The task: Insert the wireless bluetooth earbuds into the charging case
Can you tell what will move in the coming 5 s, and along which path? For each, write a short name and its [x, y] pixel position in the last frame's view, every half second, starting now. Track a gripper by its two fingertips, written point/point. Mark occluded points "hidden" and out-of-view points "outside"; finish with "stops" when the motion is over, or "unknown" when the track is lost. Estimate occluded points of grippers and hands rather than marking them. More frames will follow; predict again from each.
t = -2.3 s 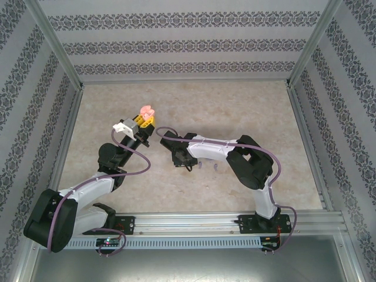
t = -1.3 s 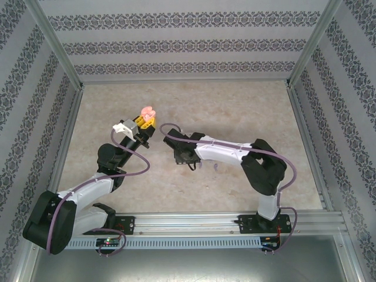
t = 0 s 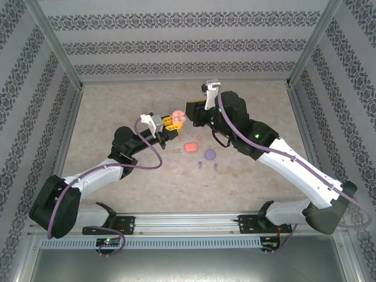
robot's right gripper: [187, 104]/[191, 103] [183, 112]/[188, 111] [182, 111]/[186, 110] [182, 113]/[186, 112] [183, 113]/[187, 112] [182, 107]/[186, 106] [187, 113]/[191, 111] [184, 112]/[188, 111] stops

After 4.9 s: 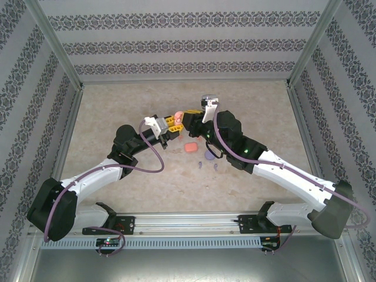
round pink charging case: [179, 118] [179, 118] [178, 118] [178, 119] [178, 118] [179, 118] [181, 119] [183, 122] [186, 125] [175, 133] [162, 129]
robot's left gripper: [181, 120]/[183, 124] [181, 121]/[183, 124] [181, 121]/[183, 125] [181, 121]/[183, 125] [180, 121]/[182, 125] [182, 121]/[184, 125] [183, 121]/[185, 125] [184, 124]/[186, 128] [187, 126]/[189, 129] [175, 137]/[177, 138] [160, 135]/[162, 135]
robot's right gripper: [183, 114]/[187, 113] [181, 114]/[185, 113] [182, 114]/[185, 114] [182, 114]/[184, 113] [180, 117]/[183, 116] [179, 116]/[193, 113] [190, 103]/[199, 102] [182, 105]/[182, 105] [202, 120]/[204, 120] [208, 133]/[225, 135] [217, 130]/[238, 133]

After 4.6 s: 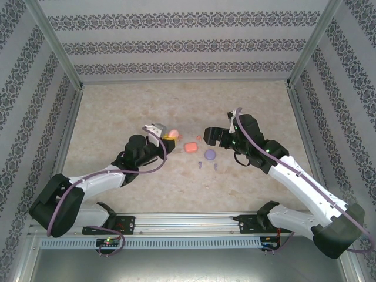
round pink charging case: [173, 134] [161, 128] stops
robot's left gripper: [173, 137]/[176, 138] [160, 133]/[162, 133] [164, 129]/[166, 129] [159, 129]/[164, 127] [149, 127]/[156, 124] [140, 105]/[151, 102] [135, 108]/[150, 103] [134, 104]/[147, 97] [135, 106]/[147, 96] [137, 111]/[150, 102] [136, 108]/[150, 101]
robot's right gripper: [207, 133]/[226, 135] [218, 129]/[239, 133] [218, 132]/[239, 135] [215, 134]/[236, 136] [216, 134]/[237, 136] [213, 143]/[234, 144] [193, 148]/[213, 146] [190, 141]/[208, 141] [195, 144]/[214, 144] [186, 145]/[203, 145] [182, 147]/[198, 146]

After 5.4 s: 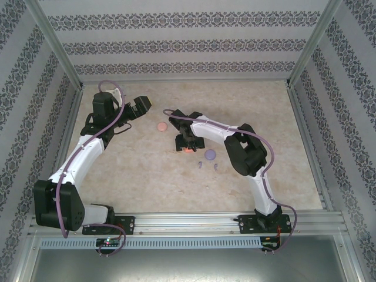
rectangular coral charging case: [190, 147] [189, 143] [189, 139] [189, 110] [181, 107] [177, 107] [175, 107] [174, 107] [174, 106] [176, 106] [182, 108]
robot's left gripper: [136, 108]/[150, 101] [138, 110]/[151, 102] [143, 117]/[154, 110] [160, 115]/[171, 113] [169, 115]/[176, 114] [173, 112]/[178, 112] [174, 111]/[178, 110] [175, 109]/[177, 109] [175, 108]/[177, 108] [176, 110]/[178, 110] [180, 111]/[181, 111]
robot's right gripper: [183, 149]/[198, 147] [184, 148]/[195, 147] [182, 138]/[194, 138] [185, 106]/[194, 113] [178, 100]/[185, 110] [175, 101]/[182, 111] [172, 101]/[179, 111] [172, 101]/[179, 111] [172, 101]/[179, 111] [178, 93]/[188, 107] [197, 109]/[210, 116]

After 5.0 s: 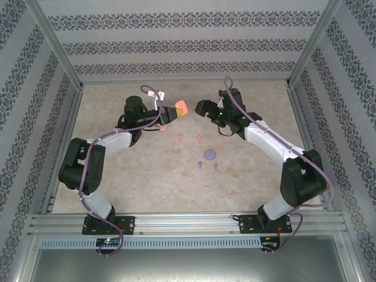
rectangular coral charging case: [182, 108] [183, 110] [183, 111] [182, 110] [183, 110] [183, 110] [183, 108] [183, 107] [182, 106] [188, 104] [193, 103]
robot's left gripper: [180, 111]/[181, 111] [182, 114]/[183, 114] [182, 114]/[183, 114] [182, 114]/[182, 114] [182, 114]/[182, 114] [182, 113]/[182, 114] [182, 111]/[183, 112] [182, 110]/[183, 111] [182, 109]/[182, 110] [178, 107]/[182, 109] [171, 98]/[177, 103]
robot's right gripper: [197, 108]/[210, 116] [191, 112]/[201, 112] [187, 112]/[197, 112] [192, 109]/[200, 110] [195, 112]/[202, 114] [190, 109]/[195, 111] [188, 110]/[191, 112] [187, 109]/[190, 111] [187, 108]/[187, 108] [191, 107]/[191, 107] [199, 106]/[199, 106]

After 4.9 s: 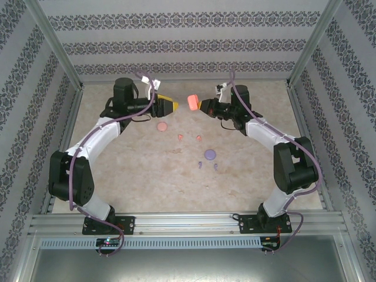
rectangular coral charging case: [193, 102] [191, 104] [187, 107] [183, 108] [182, 109] [181, 109] [176, 108] [166, 102] [152, 92] [139, 82] [134, 78]
robot's left gripper: [172, 101]/[178, 105] [176, 99]/[181, 104] [179, 106]/[181, 110] [179, 109]/[181, 112] [180, 112]/[181, 113] [180, 113]/[180, 114] [178, 112]/[178, 113] [165, 98]/[167, 100] [147, 85]/[151, 86] [135, 79]/[139, 80] [136, 81]/[140, 81]
robot's right gripper: [198, 106]/[198, 106] [197, 105]/[197, 105] [193, 108]/[194, 108] [188, 108]/[188, 108] [186, 109]/[187, 109] [186, 109]/[186, 109] [189, 106]/[196, 104] [195, 113]/[206, 112] [181, 128]/[194, 129] [179, 130]/[191, 132] [176, 133]/[186, 134]

